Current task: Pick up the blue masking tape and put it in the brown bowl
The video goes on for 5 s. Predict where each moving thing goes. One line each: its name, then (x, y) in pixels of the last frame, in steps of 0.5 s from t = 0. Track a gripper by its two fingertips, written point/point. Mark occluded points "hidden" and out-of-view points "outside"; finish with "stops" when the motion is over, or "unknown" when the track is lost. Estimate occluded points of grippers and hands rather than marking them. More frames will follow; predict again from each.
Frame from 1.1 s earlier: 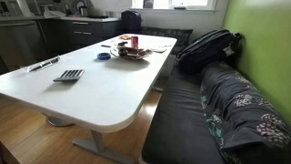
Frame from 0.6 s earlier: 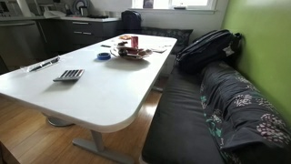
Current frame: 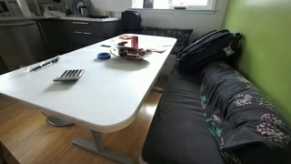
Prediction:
gripper: outside outside outside (101, 13)/(81, 14) (106, 20)/(88, 21) (104, 37)/(89, 38) (97, 44)/(89, 43) (98, 44)/(91, 43) (99, 55)/(97, 52) (102, 58)/(100, 54) (104, 61)/(103, 58)

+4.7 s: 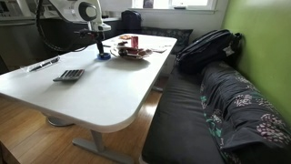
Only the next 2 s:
blue masking tape roll: (104, 56) (104, 56) (101, 54) (109, 52) (117, 51)
gripper: (103, 58)/(102, 55) (105, 60)/(104, 58) (103, 55)/(103, 55) (108, 42)/(107, 41) (117, 45)/(117, 44)

